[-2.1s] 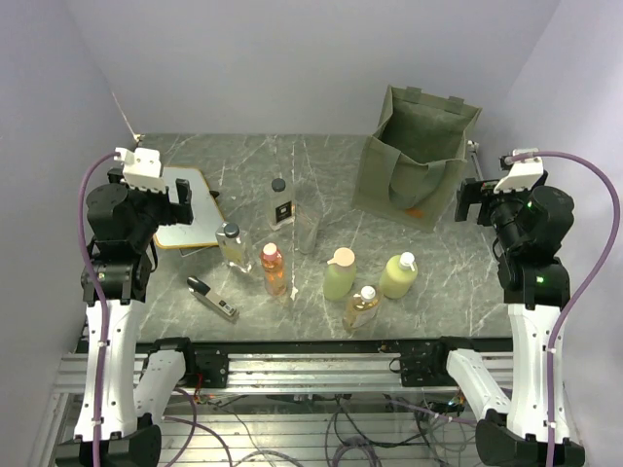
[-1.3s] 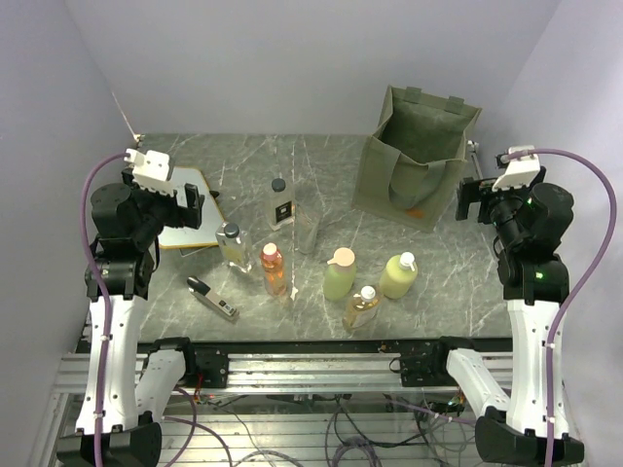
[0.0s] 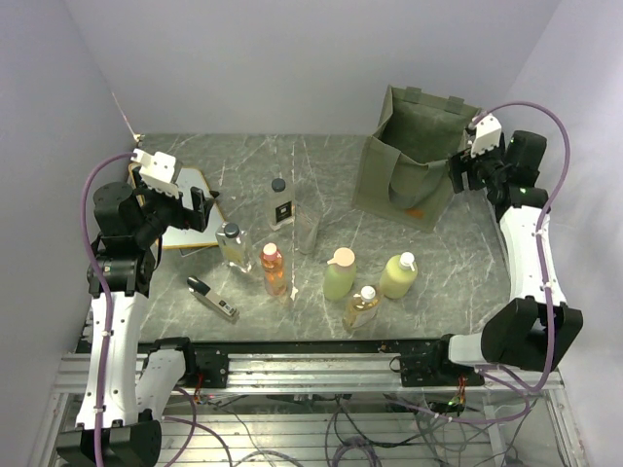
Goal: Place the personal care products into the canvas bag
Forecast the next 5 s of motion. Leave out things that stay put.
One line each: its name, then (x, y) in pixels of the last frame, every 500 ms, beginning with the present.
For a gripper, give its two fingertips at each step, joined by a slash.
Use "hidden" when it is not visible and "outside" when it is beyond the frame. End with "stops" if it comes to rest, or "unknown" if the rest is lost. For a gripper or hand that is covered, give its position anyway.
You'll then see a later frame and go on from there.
olive canvas bag: (415, 159) (415, 159) (416, 165) (417, 172) (418, 178) (421, 184) (423, 188) (424, 194) stops
left gripper: (210, 197)/(186, 194) (212, 199)/(188, 196) (214, 203)/(190, 198) (216, 206)/(192, 201) (218, 210)/(194, 204) (219, 214)/(197, 207) (220, 218)/(198, 210) (221, 221)/(199, 213) (221, 222)/(199, 214) (221, 221)/(198, 213) (216, 216)/(193, 209)
right gripper: (457, 192)/(477, 189) (462, 183)/(468, 185) (461, 188)/(467, 191) (460, 193)/(466, 197) (459, 199)/(465, 204) (458, 206)/(463, 211) (455, 212)/(461, 217) (451, 218)/(457, 223) (447, 220)/(463, 228) (443, 219)/(477, 233) (395, 229)/(425, 239)

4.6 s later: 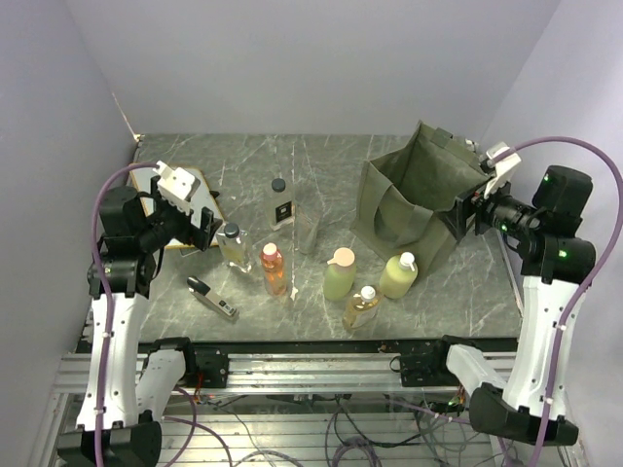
green bottle with peach cap: (340, 274) (340, 274) (340, 274) (340, 274) (340, 274) (341, 273) (342, 272) (342, 270) (346, 267) (347, 262) (346, 258)
right gripper: (443, 218)/(477, 232) (386, 230)/(416, 240) (330, 243)/(354, 248) (330, 254)/(357, 263) (331, 265)/(361, 278) (335, 260)/(357, 271) (340, 253)/(352, 262) (341, 251)/(352, 260) (342, 248)/(354, 257) (342, 243)/(354, 253) (342, 239)/(354, 249)

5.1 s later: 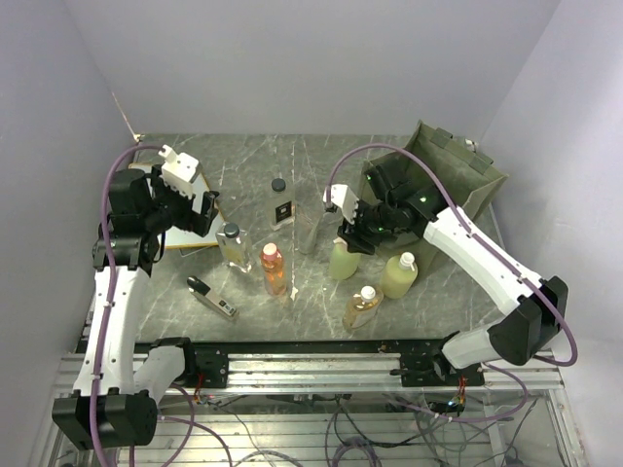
green bottle with peach cap: (346, 257) (341, 261) (337, 265) (336, 264) (336, 264) (336, 264) (339, 265) (346, 269) stops
left gripper: (216, 208)/(193, 201) (217, 211)/(194, 204) (217, 214)/(195, 206) (218, 218)/(196, 210) (217, 225)/(195, 216) stops
right gripper: (342, 238)/(353, 248) (338, 242)/(348, 252) (334, 245)/(344, 256) (330, 248)/(346, 264) (317, 253)/(343, 268) (315, 242)/(341, 261) (316, 235)/(343, 256) (324, 238)/(353, 259) (330, 242)/(356, 264) (334, 245)/(354, 263) (337, 247)/(352, 261)

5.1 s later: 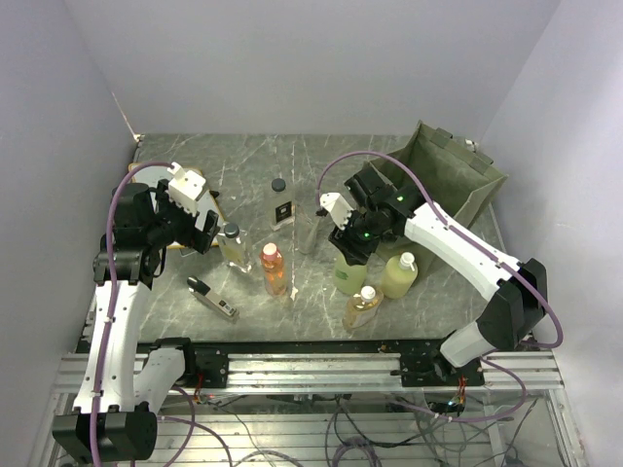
green bottle with peach cap: (350, 269) (345, 235) (342, 178) (371, 165) (401, 152) (431, 142) (435, 167) (423, 178) (417, 186) (413, 190) (409, 193)
right gripper: (338, 248)/(351, 261) (335, 215)/(349, 229) (339, 159)/(355, 175) (369, 144)/(385, 160) (400, 130)/(415, 145) (431, 118)/(445, 134) (437, 141)/(449, 152) (426, 157)/(437, 163) (414, 168)/(427, 173) (409, 173)/(422, 178) (406, 176)/(419, 181)

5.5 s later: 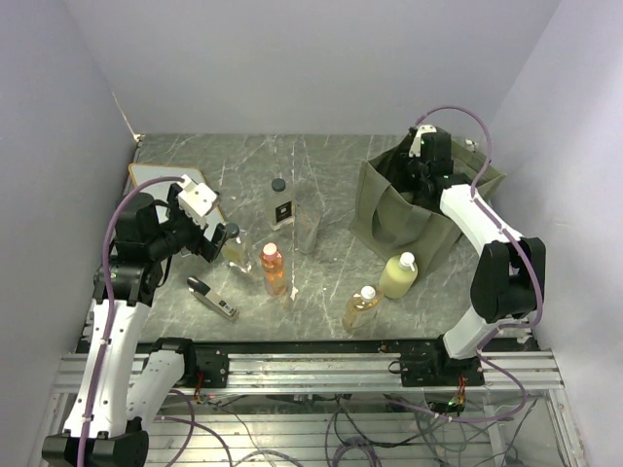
left gripper: (225, 236)/(204, 225) (225, 239)/(205, 227) (224, 237)/(204, 225) (222, 232)/(201, 222) (221, 228)/(199, 219) (219, 223)/(197, 215) (211, 211)/(189, 205) (204, 202)/(181, 198) stops
right gripper: (402, 178)/(416, 184) (396, 174)/(418, 181) (397, 165)/(423, 169) (402, 160)/(430, 161) (390, 172)/(418, 175) (338, 197)/(364, 214) (297, 239)/(325, 254) (273, 256)/(300, 270) (266, 254)/(287, 267) (266, 249)/(276, 260) (265, 246)/(276, 257)

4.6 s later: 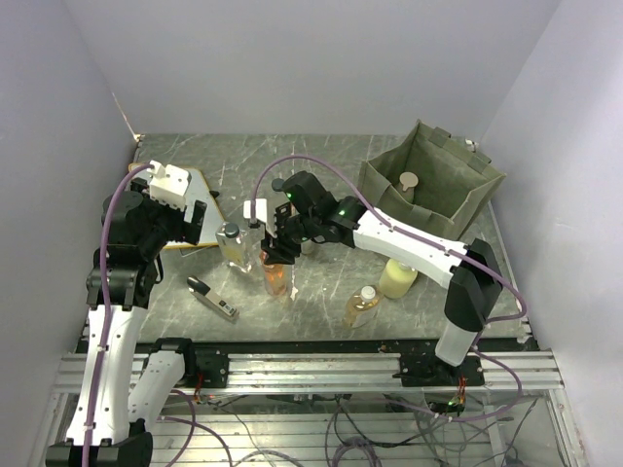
orange bottle with pink cap: (274, 270) (274, 267) (274, 265) (274, 263) (274, 263) (274, 263) (274, 262) (274, 252) (282, 211) (338, 155) (446, 133)
left gripper: (201, 202)/(178, 198) (202, 204)/(179, 200) (203, 205)/(180, 201) (204, 207)/(180, 203) (204, 208)/(181, 204) (204, 210)/(181, 205) (204, 211)/(181, 206) (205, 211)/(182, 206) stops
right gripper: (266, 249)/(275, 260) (265, 245)/(276, 256) (264, 241)/(276, 252) (264, 238)/(276, 249) (266, 238)/(276, 250) (268, 239)/(275, 251) (267, 238)/(275, 250) (267, 227)/(275, 239) (280, 186)/(287, 199) (344, 128)/(352, 143) (451, 107)/(462, 123)

